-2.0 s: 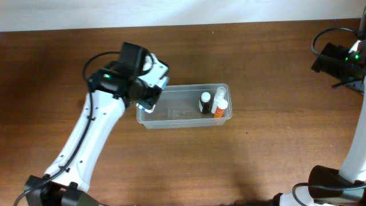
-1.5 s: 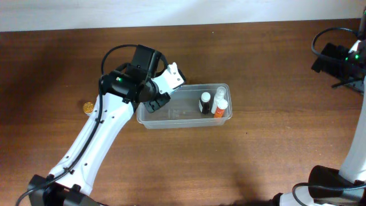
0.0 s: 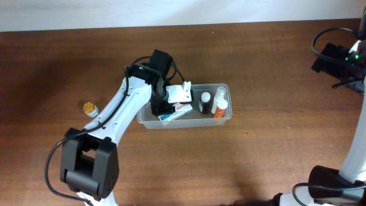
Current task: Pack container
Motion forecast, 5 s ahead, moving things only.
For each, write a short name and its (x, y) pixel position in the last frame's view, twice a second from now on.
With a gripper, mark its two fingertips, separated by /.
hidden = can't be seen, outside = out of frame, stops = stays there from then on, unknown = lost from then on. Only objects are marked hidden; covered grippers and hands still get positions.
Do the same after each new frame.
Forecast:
small jar with gold lid: (90, 109) hidden (90, 109) (90, 109) (90, 109) (92, 109) (94, 107) (118, 94) (144, 84) (152, 101) (153, 106)
robot's left gripper: (171, 99)/(172, 112) (156, 77)/(174, 98) (74, 83)/(104, 79) (76, 103)/(102, 95) (84, 115)/(108, 106) (90, 111)/(100, 108) (93, 111)/(102, 108) (97, 85)/(107, 82) (145, 82)/(155, 84) (150, 100)/(160, 103) (151, 109)/(161, 110)

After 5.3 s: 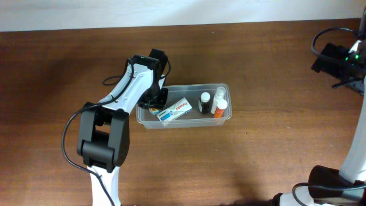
robot's left gripper: (151, 108)/(162, 109) (149, 109)/(163, 110) (137, 84)/(166, 87) (120, 89)/(156, 94) (94, 91)/(132, 99) (101, 102)/(135, 112) (106, 123)/(137, 131) (105, 127)/(135, 133) stops
robot's right gripper: (320, 67)/(354, 84) (320, 67)/(354, 84) (320, 67)/(354, 84) (320, 67)/(354, 84) (320, 67)/(354, 84) (320, 67)/(354, 84) (320, 67)/(354, 84) (320, 67)/(354, 84) (320, 67)/(354, 84) (320, 67)/(354, 84) (329, 66)/(365, 86)

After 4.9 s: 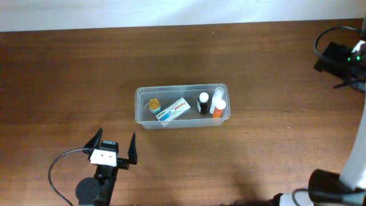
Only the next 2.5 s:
robot's right gripper: (324, 65)/(359, 83) (319, 73)/(358, 90) (270, 100)/(305, 96) (254, 121)/(286, 114) (250, 128)/(280, 121) (248, 129)/(277, 121)

